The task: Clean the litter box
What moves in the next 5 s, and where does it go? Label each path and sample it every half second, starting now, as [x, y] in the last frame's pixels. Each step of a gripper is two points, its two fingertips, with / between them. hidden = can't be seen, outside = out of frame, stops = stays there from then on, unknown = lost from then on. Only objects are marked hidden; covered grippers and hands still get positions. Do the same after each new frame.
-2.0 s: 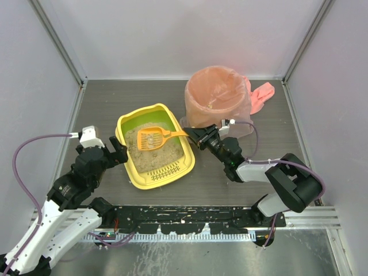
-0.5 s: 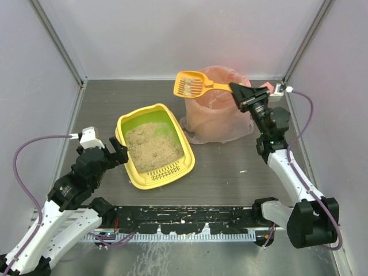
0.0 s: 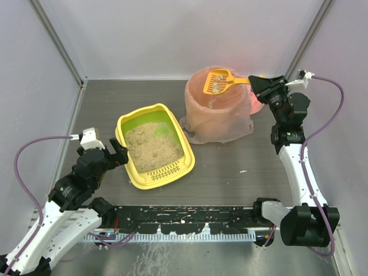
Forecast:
orange slotted litter scoop: [225, 81] [231, 85] [232, 78] [212, 88] [174, 112] [159, 121] [157, 121] [149, 124] [145, 129] [145, 133] [145, 138]
robot's right gripper: [251, 77]/[253, 79] [244, 75]/[248, 75] [238, 75]/[242, 74] [214, 67]/[219, 66] [163, 104]/[167, 102] [156, 103]/[159, 101] [153, 107]/[157, 105] [144, 110]/[147, 109] [140, 116]/[143, 114] [140, 120]/[143, 118] [147, 123]/[151, 123]

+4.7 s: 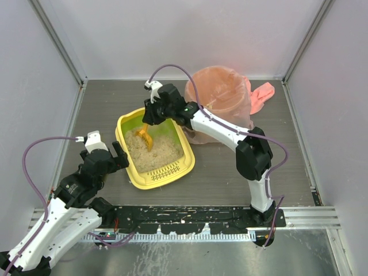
orange slotted litter scoop: [145, 134] [144, 142] [144, 145] [150, 147] [156, 144] [162, 138] [162, 133] [159, 132] [157, 132] [157, 133] [159, 134]
robot's right gripper: [143, 122]/[146, 120] [151, 129]/[154, 130] [155, 133]/[158, 134] [167, 135]/[169, 136] [178, 135]/[180, 137] [188, 130]/[189, 132] [188, 127]/[188, 129] [185, 125]/[185, 127] [184, 125]/[184, 127] [182, 126]/[182, 128] [182, 128]/[182, 130]

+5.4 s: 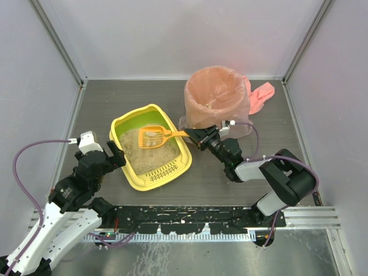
orange slotted litter scoop: [160, 136] [156, 139] [155, 143] [159, 142] [155, 145] [167, 132] [199, 95] [224, 81] [228, 81] [227, 77] [207, 79]
robot's left gripper: [101, 158]/[122, 151] [101, 158]/[122, 151] [102, 158]/[122, 152] [103, 159]/[123, 152] [103, 159]/[124, 152] [103, 159]/[124, 152] [104, 159]/[124, 152] [103, 159]/[124, 152] [103, 160]/[124, 153] [104, 160]/[125, 153] [109, 159]/[127, 152]
robot's right gripper: [185, 130]/[185, 132] [182, 131]/[183, 133] [182, 133]/[182, 135] [183, 135]/[183, 137] [184, 137]/[184, 139] [192, 129]/[192, 131] [231, 93]/[231, 96] [252, 79]/[253, 81] [243, 77]/[247, 77] [243, 74]/[247, 72] [227, 62]/[232, 60]

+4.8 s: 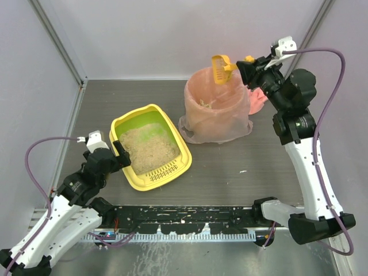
orange slotted litter scoop: [225, 68] [166, 103] [166, 125] [168, 133] [170, 140] [164, 144] [161, 148] [154, 152] [151, 154] [155, 155] [160, 157]
yellow and green litter box: [151, 148] [151, 148] [153, 146] [159, 145] stops
robot's left gripper: [108, 160]/[127, 153] [114, 153]/[125, 149] [118, 148]/[126, 145] [123, 146]/[139, 143] [128, 150]/[137, 148] [129, 153]/[137, 151] [130, 153]/[137, 151] [131, 152]/[138, 151] [128, 153]/[142, 150] [121, 151]/[140, 147] [114, 151]/[134, 146]
robot's right gripper: [239, 62]/[244, 60] [177, 91]/[181, 88] [167, 112]/[171, 110] [168, 117]/[172, 115] [166, 125]/[170, 123] [164, 129]/[167, 128] [168, 134]/[172, 135] [166, 140]/[169, 141] [165, 140]/[168, 141] [168, 147]/[171, 148] [175, 147]/[177, 149]

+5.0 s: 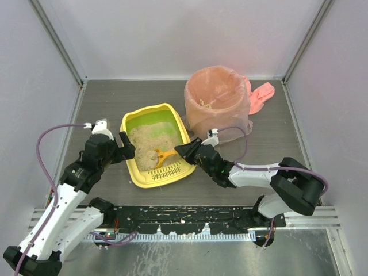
orange slotted litter scoop: [160, 157] [160, 152] [166, 141] [165, 139] [164, 139] [164, 138] [164, 137] [166, 136] [163, 136] stops
robot's left gripper: [113, 151]/[133, 147] [108, 152]/[129, 147] [106, 152]/[127, 147] [105, 152]/[127, 147] [105, 152]/[126, 147] [104, 151]/[125, 145] stops
robot's right gripper: [176, 147]/[179, 149] [183, 144]/[185, 146] [193, 137]/[194, 139] [194, 135]/[193, 137] [193, 133]/[193, 135] [192, 133]/[192, 135] [193, 132]/[192, 134] [193, 132]/[192, 134] stops

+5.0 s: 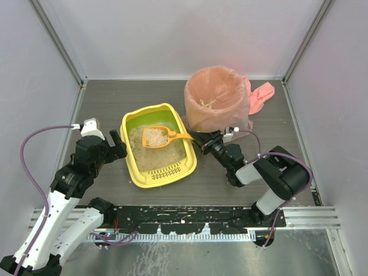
orange slotted litter scoop: [162, 137] [160, 135] [163, 134] [164, 138] [163, 138] [161, 138] [161, 139] [161, 139] [161, 140] [160, 138] [176, 116]
robot's right gripper: [189, 132]/[189, 135] [188, 130]/[188, 133] [189, 130]/[189, 132] [191, 133]/[191, 135] [192, 132]/[192, 134] [192, 131]/[192, 133] [189, 134]/[190, 136] [190, 132]/[190, 135] [188, 133]/[188, 135] [188, 131]/[188, 133] [205, 114]/[205, 116]

